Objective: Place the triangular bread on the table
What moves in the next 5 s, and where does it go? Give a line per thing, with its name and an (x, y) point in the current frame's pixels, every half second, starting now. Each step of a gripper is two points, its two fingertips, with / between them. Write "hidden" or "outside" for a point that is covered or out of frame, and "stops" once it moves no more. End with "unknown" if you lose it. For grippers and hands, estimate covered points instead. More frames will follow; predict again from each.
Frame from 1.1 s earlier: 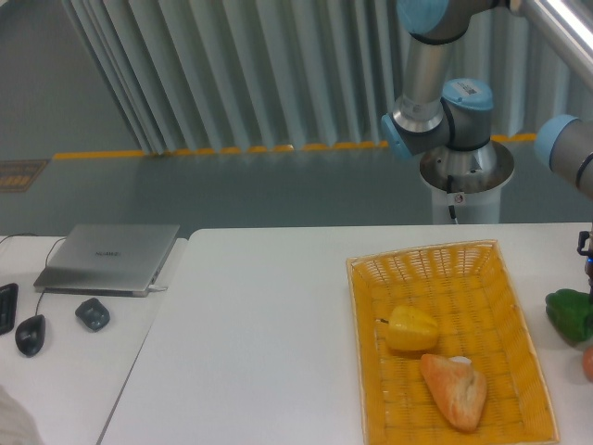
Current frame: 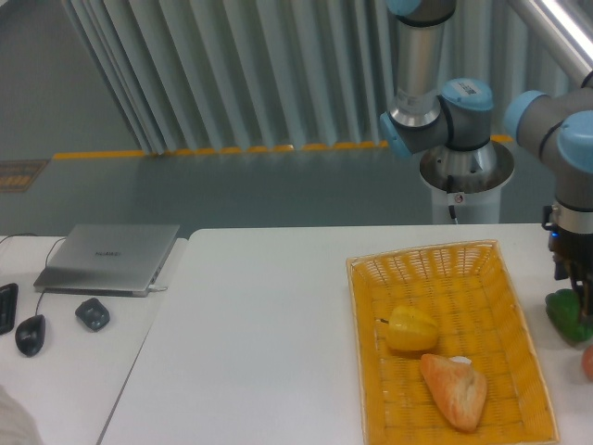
triangular bread: (456, 390) (456, 390) (456, 390) (456, 391) (457, 392) (461, 390) (479, 381) (524, 361) hidden hidden hidden
gripper: (588, 319)/(564, 281) (531, 336)/(496, 301) (507, 366)/(467, 335) (491, 378)/(454, 345) (484, 383)/(449, 350) (471, 377)/(461, 368) (477, 365)/(471, 360) (548, 339)/(539, 333) outside outside outside

